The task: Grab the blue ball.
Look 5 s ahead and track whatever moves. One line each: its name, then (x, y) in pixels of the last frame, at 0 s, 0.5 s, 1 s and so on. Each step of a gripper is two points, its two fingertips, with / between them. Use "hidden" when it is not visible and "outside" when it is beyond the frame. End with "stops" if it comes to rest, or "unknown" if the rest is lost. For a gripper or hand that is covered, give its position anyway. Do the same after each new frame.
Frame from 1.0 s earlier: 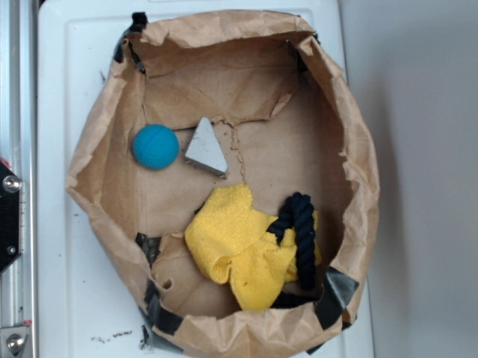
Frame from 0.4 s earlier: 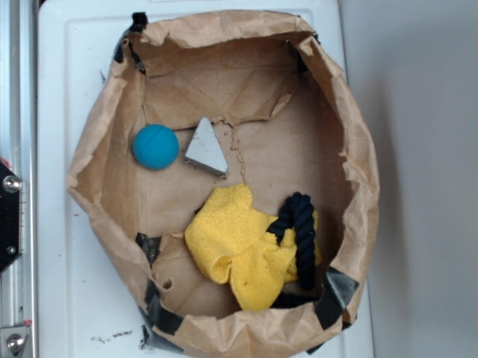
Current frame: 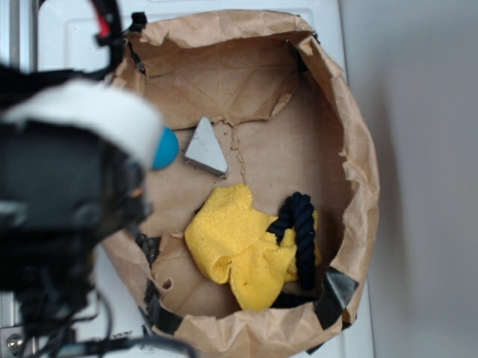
blue ball: (155, 146) (155, 146) (155, 146) (155, 146) (155, 146) (160, 152) (163, 155) (157, 151) (149, 145) (152, 143) hidden
gray triangular block: (206, 149) (206, 149) (206, 149) (206, 149) (206, 149) hidden hidden (205, 154) (194, 152) stops
black robot gripper: (71, 242)/(78, 168) (179, 162)/(195, 99) (183, 153)/(202, 97) (183, 150)/(200, 97) (183, 149)/(200, 97) (199, 161)/(209, 109) (195, 164)/(206, 112) (185, 161)/(199, 109) (176, 157)/(194, 103) (163, 160)/(182, 106) (156, 167)/(173, 113)

